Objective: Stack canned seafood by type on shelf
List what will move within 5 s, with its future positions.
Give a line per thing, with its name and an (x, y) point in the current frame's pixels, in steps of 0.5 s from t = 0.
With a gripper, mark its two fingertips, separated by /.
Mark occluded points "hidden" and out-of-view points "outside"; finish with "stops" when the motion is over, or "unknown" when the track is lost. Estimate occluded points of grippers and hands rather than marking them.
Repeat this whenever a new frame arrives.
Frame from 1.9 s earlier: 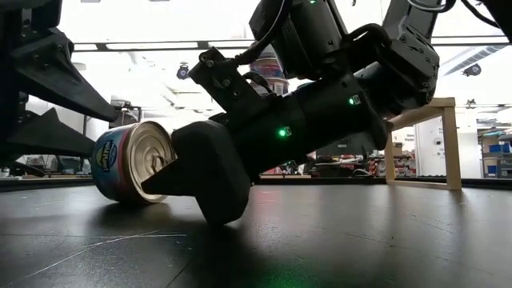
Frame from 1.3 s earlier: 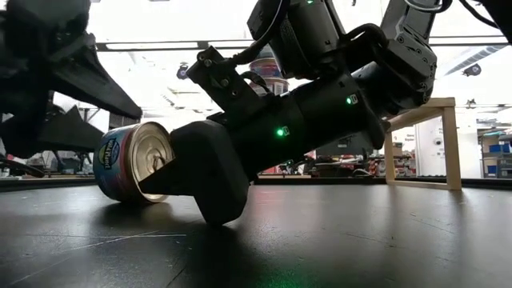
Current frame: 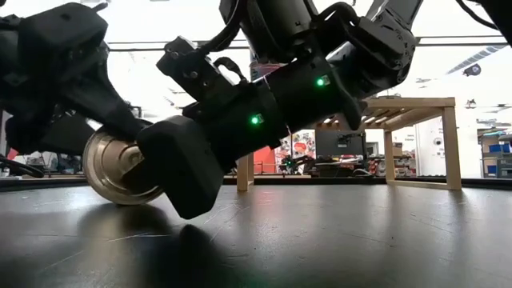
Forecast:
blue and pink can with gold lid: (126, 162) (130, 160) (138, 98) (157, 43) (168, 14) (183, 32) (207, 58) (229, 76) (240, 86) (245, 90) (248, 91)
left gripper: (146, 136)/(108, 146) (136, 155)/(118, 154) (140, 96)/(126, 94) (158, 38)/(144, 44) (167, 6)/(155, 19) (186, 29)/(173, 39) (210, 53)/(198, 65) (232, 69)/(222, 83) (243, 77)/(234, 93) (246, 80)/(239, 96) (249, 81)/(242, 98)
right gripper: (122, 181)/(140, 173) (124, 185)/(142, 177) (166, 161)/(174, 162) (206, 106)/(210, 111) (220, 87)/(224, 92) (220, 90)/(224, 95) (223, 101)/(227, 106) (235, 101)/(238, 106) (244, 89)/(247, 95) (246, 82)/(249, 88) (246, 81)/(249, 88)

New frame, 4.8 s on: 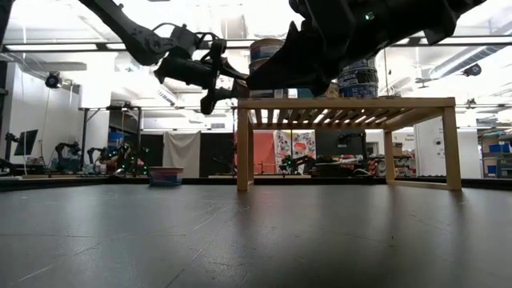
left gripper: (249, 79)/(242, 96) (249, 84)/(242, 101) (249, 89)/(242, 106) (249, 90)/(242, 109) (249, 90)/(242, 111) (250, 89)/(243, 112) (251, 87)/(243, 111) (252, 87)/(243, 111) (251, 88)/(243, 112) stops

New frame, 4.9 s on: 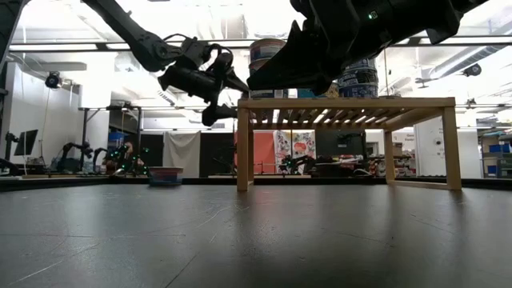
left gripper: (250, 90)/(242, 114) (249, 90)/(242, 113) (248, 91)/(241, 112) (247, 92)/(237, 111) (247, 88)/(238, 108) (235, 88)/(228, 99) (227, 106)/(224, 106) (234, 110)/(231, 110) (238, 109)/(236, 110) (239, 107)/(237, 108) (241, 104)/(238, 105)
right gripper: (246, 81)/(250, 88) (247, 82)/(250, 89) (247, 83)/(250, 90) (247, 83)/(250, 90) (248, 84)/(251, 90) (249, 86)/(254, 95) stops

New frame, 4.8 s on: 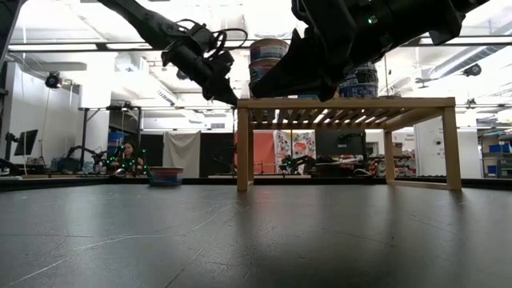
left gripper: (240, 105)/(238, 106) (241, 102)/(239, 104) (243, 102)/(241, 104) (237, 95)/(234, 97) (218, 76)/(216, 79) (204, 39)/(202, 44) (209, 39)/(207, 43) (210, 37)/(209, 42) (210, 36)/(209, 42) stops
right gripper: (249, 87)/(254, 96) (251, 91)/(256, 99) (252, 92)/(257, 100) (258, 88)/(262, 96) (272, 80)/(275, 86) (372, 94)/(400, 101) outside outside outside outside outside

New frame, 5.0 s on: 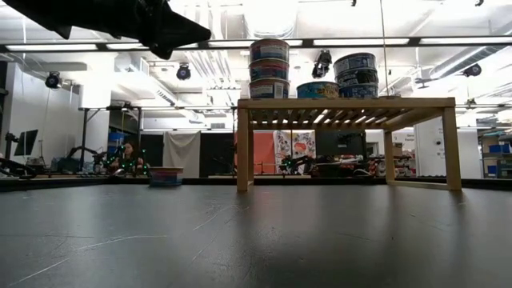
dark can with silver base: hidden hidden hidden (436, 82) (314, 88) (308, 58) (301, 28) (284, 9) (267, 2) (257, 6) (255, 6)
left gripper: (211, 32)/(210, 38) (215, 38)/(214, 44) (219, 45)/(218, 50) (223, 36)/(222, 41) (221, 14)/(219, 20) (228, 8)/(230, 18) (235, 2)/(240, 15) (231, 0)/(244, 22) (226, 0)/(242, 30) (232, 0)/(244, 27) (240, 0)/(246, 21)
right gripper: outside outside outside (414, 72)/(424, 78) (302, 73)/(316, 81) (300, 43)/(311, 54) (298, 13)/(306, 28) (284, 0)/(292, 13) (267, 0)/(276, 8) (259, 0)/(269, 12) (260, 0)/(268, 12)

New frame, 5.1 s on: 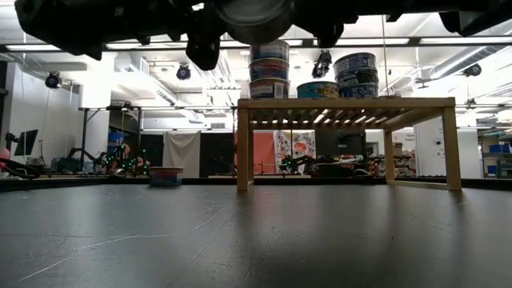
dark can with silver base: (255, 6) hidden hidden hidden hidden hidden hidden (388, 37) (371, 22) hidden (384, 16)
left gripper: (242, 0)/(246, 20) (232, 0)/(228, 0) outside outside outside (236, 0)/(232, 0) outside outside outside outside outside
right gripper: (260, 0)/(269, 12) outside outside (252, 0)/(260, 0) (244, 0)/(252, 0) (240, 0)/(248, 0) outside (392, 34)/(389, 24) (374, 19)/(372, 8) outside (386, 13)/(382, 3)

